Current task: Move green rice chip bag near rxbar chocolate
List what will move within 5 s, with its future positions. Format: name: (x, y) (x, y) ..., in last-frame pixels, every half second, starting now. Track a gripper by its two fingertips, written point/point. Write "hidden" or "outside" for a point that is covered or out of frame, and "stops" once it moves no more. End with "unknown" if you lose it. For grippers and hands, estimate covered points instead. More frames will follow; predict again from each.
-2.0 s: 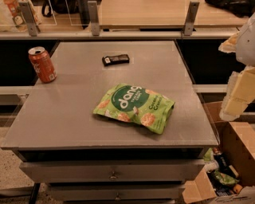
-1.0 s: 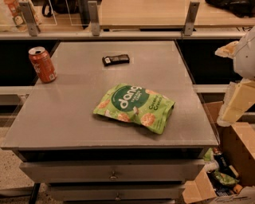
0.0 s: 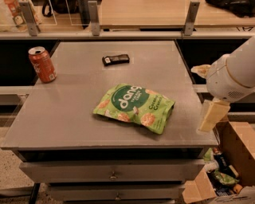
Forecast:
green rice chip bag: (135, 107) (135, 107) (135, 107) (135, 107) (135, 107) (134, 104) (134, 104) (135, 101) stops
robot gripper with yellow fingers: (192, 70)/(201, 132) (181, 74)/(189, 131) (171, 76)/(180, 129) (167, 84)/(175, 126) (166, 95)/(171, 120) (168, 97)/(170, 105) (168, 98)/(169, 102) (168, 91)/(170, 95) (170, 86)/(171, 89) (170, 83)/(171, 86) (172, 77)/(173, 90)

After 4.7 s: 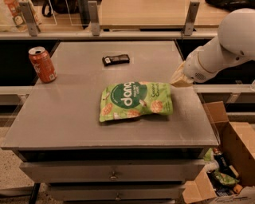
green rice chip bag: (136, 100) (135, 100) (135, 100) (135, 100) (135, 100) (135, 100) (132, 101) (129, 99) (129, 97) (130, 96) (133, 90)
robot gripper with yellow fingers: (170, 82)/(171, 84) (173, 75)/(174, 93) (176, 67)/(176, 102) (176, 62)/(178, 114) (165, 69)/(171, 127) (154, 78)/(163, 133) (151, 82)/(159, 129) (147, 87)/(154, 121) (147, 89)/(151, 113) (147, 91)/(151, 109) (151, 84)/(154, 102)

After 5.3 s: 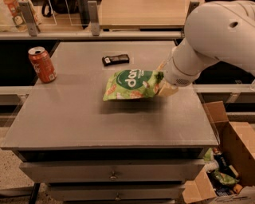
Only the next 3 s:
green rice chip bag: (137, 85) (141, 70) (144, 58) (148, 51) (151, 47) (152, 51) (151, 57)
robot gripper with yellow fingers: (154, 78)/(157, 95) (158, 64)/(161, 81) (160, 53)/(163, 68) (163, 46)/(166, 60) (165, 43)/(168, 56) (165, 46)/(168, 59) (164, 51)/(167, 66)

